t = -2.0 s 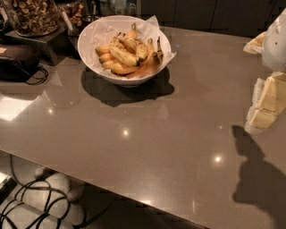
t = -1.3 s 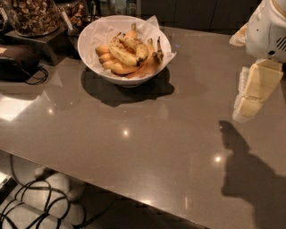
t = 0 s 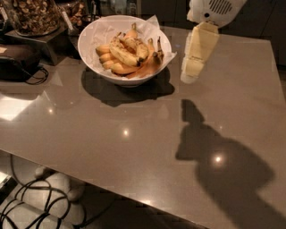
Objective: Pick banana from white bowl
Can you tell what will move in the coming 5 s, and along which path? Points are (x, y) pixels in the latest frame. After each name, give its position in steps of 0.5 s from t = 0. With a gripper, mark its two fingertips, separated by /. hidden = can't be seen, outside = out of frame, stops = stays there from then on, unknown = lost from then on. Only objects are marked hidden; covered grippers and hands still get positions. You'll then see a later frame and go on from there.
robot gripper: (187, 81)/(189, 18) (177, 73)/(181, 12) (161, 61)/(170, 8) (147, 50)/(157, 8) (140, 44)/(151, 13) (136, 43)/(148, 19) (133, 42)/(145, 25) (131, 43)/(144, 29) (130, 44)/(143, 33) (129, 46)/(142, 37) (127, 49)/(140, 40)

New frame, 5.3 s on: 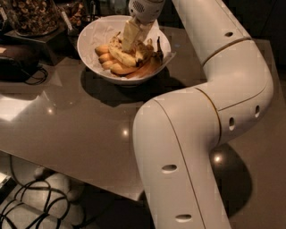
brown-spotted banana: (137, 48) (138, 48) (143, 48) (145, 49) (144, 47) (142, 42) (141, 40) (139, 40) (139, 47) (143, 50) (145, 56)
robot gripper: (126, 51)/(139, 43) (129, 50)/(140, 43) (135, 50)/(143, 43) (139, 49)/(145, 43) (138, 46)/(143, 41) (137, 39)/(142, 34) (136, 36)/(141, 32) (136, 36)/(141, 31) (139, 42)/(143, 36) (143, 45)/(147, 39) (145, 50)/(149, 43)

